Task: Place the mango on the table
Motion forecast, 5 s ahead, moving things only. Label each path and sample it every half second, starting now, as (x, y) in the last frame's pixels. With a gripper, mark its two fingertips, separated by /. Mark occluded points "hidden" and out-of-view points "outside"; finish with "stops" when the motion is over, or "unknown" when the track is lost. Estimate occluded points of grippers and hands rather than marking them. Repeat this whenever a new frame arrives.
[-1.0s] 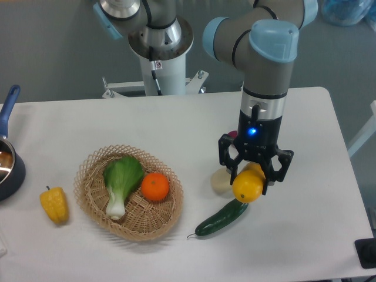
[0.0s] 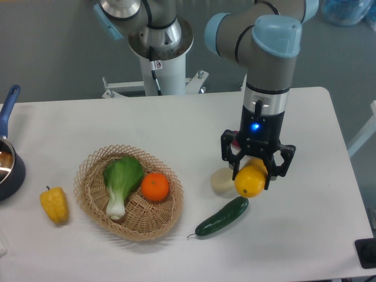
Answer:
yellow mango: (251, 178) (244, 171) (252, 164) (280, 155) (296, 153) (293, 150) (293, 146) (292, 145) (290, 146) stops
gripper: (260, 186)/(244, 182) (246, 180)/(232, 175) (256, 167)/(245, 160) (287, 160)/(277, 152) (304, 157)/(294, 151) (299, 156)/(290, 149) (298, 151)/(290, 143) (298, 150)/(289, 142) (298, 152)/(286, 140) (297, 153)/(284, 140) (300, 155)/(282, 137)

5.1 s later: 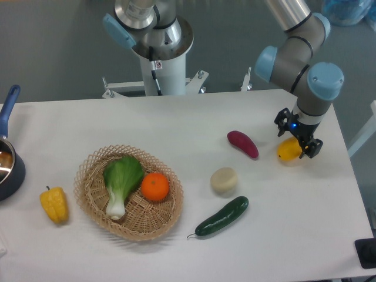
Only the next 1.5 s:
yellow mango: (290, 149) (301, 155) (298, 151) (300, 152)
gripper: (301, 155)/(282, 136) (317, 152)/(293, 132) (332, 153)/(302, 136) (358, 131)/(324, 113)

